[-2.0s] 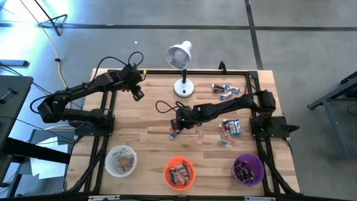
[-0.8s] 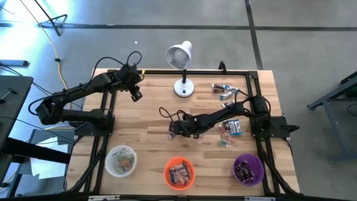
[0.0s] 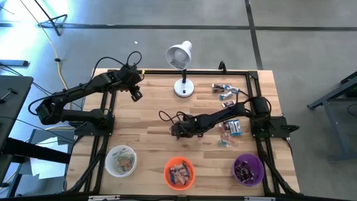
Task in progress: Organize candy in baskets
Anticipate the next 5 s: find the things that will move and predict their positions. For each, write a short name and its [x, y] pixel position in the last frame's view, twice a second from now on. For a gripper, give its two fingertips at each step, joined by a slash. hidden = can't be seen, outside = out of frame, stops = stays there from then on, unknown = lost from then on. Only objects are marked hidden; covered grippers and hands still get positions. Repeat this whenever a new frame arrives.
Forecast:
dark wrapped candy bar: [179, 136] [185, 138] [189, 141] [189, 141] [188, 141] [191, 140] hidden hidden hidden hidden hidden
robot's left gripper: [137, 83]/[139, 87] [137, 83]/[139, 87] [137, 83]/[140, 87] [137, 83]/[140, 87] [137, 83]/[140, 87] [137, 83]/[140, 87] [138, 83]/[140, 87] [138, 83]/[140, 86] [137, 85]/[140, 88] [136, 87]/[139, 89] [139, 101]/[141, 104]
robot's right gripper: [183, 137]/[183, 137] [188, 137]/[188, 137] [188, 136]/[191, 136] [187, 141]/[192, 140] [190, 142]/[193, 142] [192, 136]/[192, 136] [203, 146]/[203, 146] [251, 161]/[251, 161] [255, 162]/[260, 161] [234, 149]/[239, 148] [209, 139]/[214, 139]

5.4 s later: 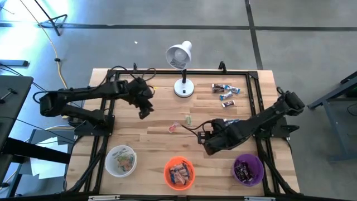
robot's left gripper: [152, 106]/[153, 110] [168, 123]/[170, 126] [170, 122]/[173, 124] [171, 126]/[175, 128] [172, 132]/[175, 134] [178, 127]/[179, 127] [184, 127]/[184, 127] [184, 124]/[184, 124] [180, 119]/[184, 121] [179, 119]/[184, 119] [181, 123]/[186, 122]
robot's right gripper: [205, 137]/[210, 138] [229, 142]/[234, 141] [242, 142]/[247, 139] [243, 142]/[248, 139] [243, 141]/[247, 138] [242, 141]/[246, 137] [241, 140]/[245, 136] stops

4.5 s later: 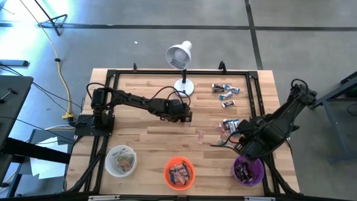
robot's left gripper: [179, 119]/[184, 119] [181, 123]/[186, 122] [178, 122]/[179, 122] [178, 118]/[178, 118] [152, 139]/[152, 139] [123, 157]/[123, 157] [119, 157]/[119, 157] [121, 157]/[123, 162] [143, 133]/[146, 137] [186, 118]/[189, 119] [192, 120]/[195, 120]
robot's right gripper: [241, 140]/[245, 135] [243, 139]/[246, 134] [244, 140]/[247, 135] [243, 138]/[246, 133] [239, 132]/[243, 129] [237, 130]/[242, 127] [237, 129]/[242, 127] [237, 129]/[242, 127] [236, 127]/[241, 125] [240, 133]/[244, 129] [242, 136]/[244, 130]

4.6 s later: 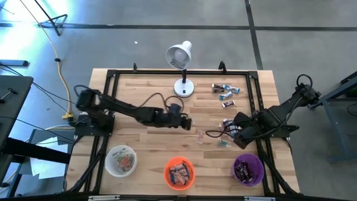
robot's left gripper: [187, 120]/[190, 121] [189, 117]/[193, 118] [187, 117]/[192, 118] [187, 119]/[191, 119] [188, 120]/[193, 120] [187, 121]/[192, 120] [187, 124]/[191, 124] [188, 124]/[188, 124] [191, 118]/[191, 118] [194, 114]/[194, 114] [161, 137]/[161, 137]
robot's right gripper: [240, 134]/[244, 129] [242, 135]/[244, 130] [242, 127]/[244, 122] [249, 125]/[251, 120] [252, 126]/[254, 121] [252, 126]/[254, 121] [252, 126]/[254, 121] [252, 126]/[254, 121] [252, 125]/[254, 121] [251, 124]/[252, 119] [246, 121]/[249, 117]

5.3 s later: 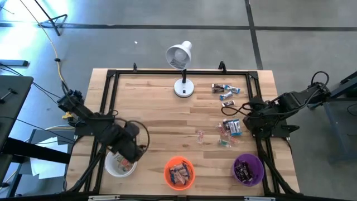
robot's left gripper: [130, 144]/[130, 144] [123, 155]/[123, 155] [129, 162]/[129, 162] [123, 159]/[123, 160] [122, 158]/[125, 161] [144, 136]/[147, 139] [182, 125]/[183, 127] [198, 122]/[200, 124] [203, 135]/[206, 137] [199, 136]/[202, 137] [198, 137]/[201, 139]

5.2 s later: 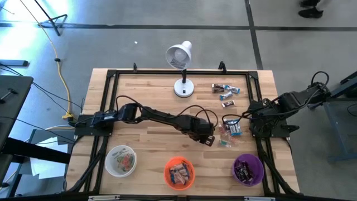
robot's left gripper: [200, 138]/[203, 140] [200, 142]/[202, 143] [202, 139]/[202, 139] [202, 131]/[202, 131] [190, 132]/[190, 132] [177, 131]/[177, 131] [167, 149]/[167, 149] [131, 154]/[131, 154] [118, 158]/[118, 158] [116, 162]/[118, 164] [124, 152]/[126, 154]
robot's right gripper: [250, 122]/[252, 118] [250, 123]/[252, 118] [250, 123]/[252, 118] [250, 122]/[252, 118] [249, 121]/[251, 116] [247, 121]/[250, 117] [242, 119]/[246, 116] [240, 120]/[244, 118] [239, 121]/[244, 119] [241, 121]/[246, 120] [238, 126]/[243, 125]

